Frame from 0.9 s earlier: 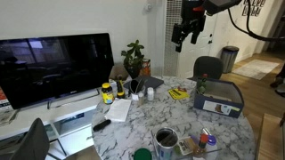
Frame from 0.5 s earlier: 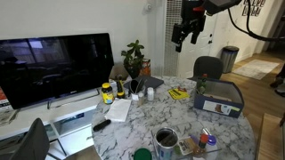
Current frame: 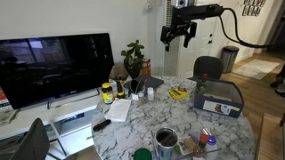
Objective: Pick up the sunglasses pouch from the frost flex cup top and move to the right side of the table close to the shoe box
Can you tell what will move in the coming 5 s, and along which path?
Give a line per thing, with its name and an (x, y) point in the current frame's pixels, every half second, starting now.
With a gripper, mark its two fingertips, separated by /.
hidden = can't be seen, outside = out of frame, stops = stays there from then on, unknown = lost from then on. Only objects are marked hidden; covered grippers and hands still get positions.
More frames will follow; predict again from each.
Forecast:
black sunglasses pouch: (137, 86) (137, 86) (137, 86) (137, 86) (137, 86) (137, 86) (136, 82) (142, 72) (160, 72) (169, 80) (178, 89)
gripper: (184, 47)/(168, 51) (167, 61)/(151, 61) (165, 62)/(150, 62) (159, 70)/(146, 67) (150, 80)/(138, 78) (146, 85)/(137, 84) (143, 86)/(140, 85) (147, 72)/(146, 72) (172, 78)/(172, 78) (191, 96)/(190, 96) (192, 96)/(192, 96)

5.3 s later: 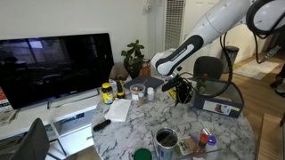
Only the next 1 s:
black sunglasses pouch: (184, 95) (183, 99) (187, 106)

